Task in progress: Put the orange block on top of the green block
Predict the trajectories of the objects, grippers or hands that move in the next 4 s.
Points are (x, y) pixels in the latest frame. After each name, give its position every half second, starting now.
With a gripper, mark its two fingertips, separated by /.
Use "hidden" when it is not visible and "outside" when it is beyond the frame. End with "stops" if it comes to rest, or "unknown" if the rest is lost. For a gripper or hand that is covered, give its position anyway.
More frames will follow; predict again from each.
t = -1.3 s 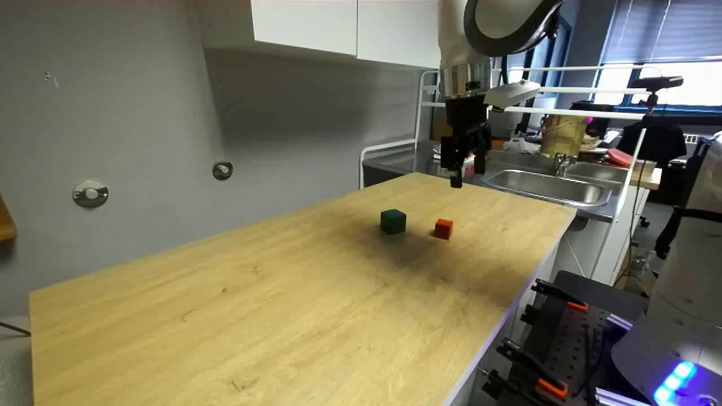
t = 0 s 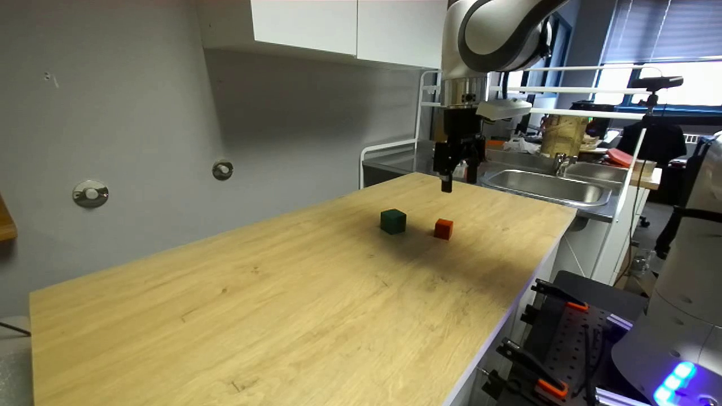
orange block: (443, 229) (443, 229) (443, 229) (446, 228) (448, 225) (441, 216) (419, 202) (402, 198) (397, 202)
gripper: (470, 182)/(448, 190) (462, 193)/(440, 198) (452, 208)/(430, 212) (454, 226)/(432, 230) (451, 229)/(440, 231) (443, 218)/(433, 220) (418, 202)/(409, 205) (401, 197)/(393, 200) (397, 207)/(389, 211)

